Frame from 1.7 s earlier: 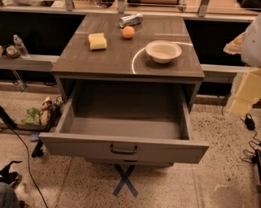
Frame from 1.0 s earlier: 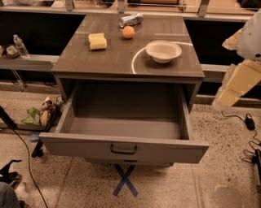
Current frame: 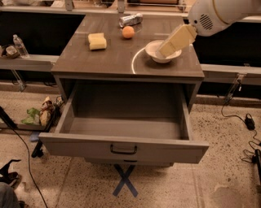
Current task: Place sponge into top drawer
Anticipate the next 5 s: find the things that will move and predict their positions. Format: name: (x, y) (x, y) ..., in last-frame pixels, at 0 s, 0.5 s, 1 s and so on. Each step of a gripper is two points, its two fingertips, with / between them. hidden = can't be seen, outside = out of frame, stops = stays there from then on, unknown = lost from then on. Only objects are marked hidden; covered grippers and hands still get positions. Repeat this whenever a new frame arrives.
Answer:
robot gripper: (158, 56)/(181, 25) (152, 55)/(175, 29) (135, 53)/(155, 33) (112, 50)/(128, 33) (102, 48)/(117, 32) (100, 45)/(113, 31) (98, 40)/(109, 27) (94, 38)/(106, 26) (90, 39)/(102, 27) (82, 43)/(99, 31) (76, 46)/(97, 35)

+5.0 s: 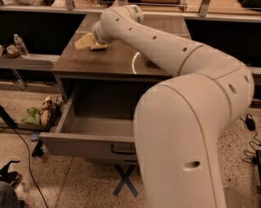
yellow sponge: (97, 41) (97, 41) (96, 41) (104, 41) (112, 40) (118, 42) (121, 49) (121, 55) (121, 74) (121, 93) (117, 112)
robot gripper: (76, 46)/(97, 35) (82, 47)/(98, 37) (87, 48)/(99, 39) (98, 47)/(108, 38) (108, 47)/(116, 37) (117, 49)/(123, 38) (122, 56)/(128, 45) (122, 62)/(128, 51) (122, 80)/(127, 69) (120, 99)/(125, 89) (115, 118)/(121, 107)

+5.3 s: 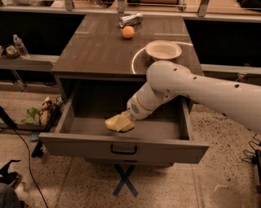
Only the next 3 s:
yellow sponge: (119, 124) (125, 124) (129, 121) (134, 123) (136, 126) stops
robot gripper: (116, 129)/(122, 119) (119, 129)/(126, 119) (120, 125)/(131, 117) (117, 122)/(137, 114) (116, 118)/(142, 107) (122, 108)/(143, 97) (133, 87)/(141, 80)

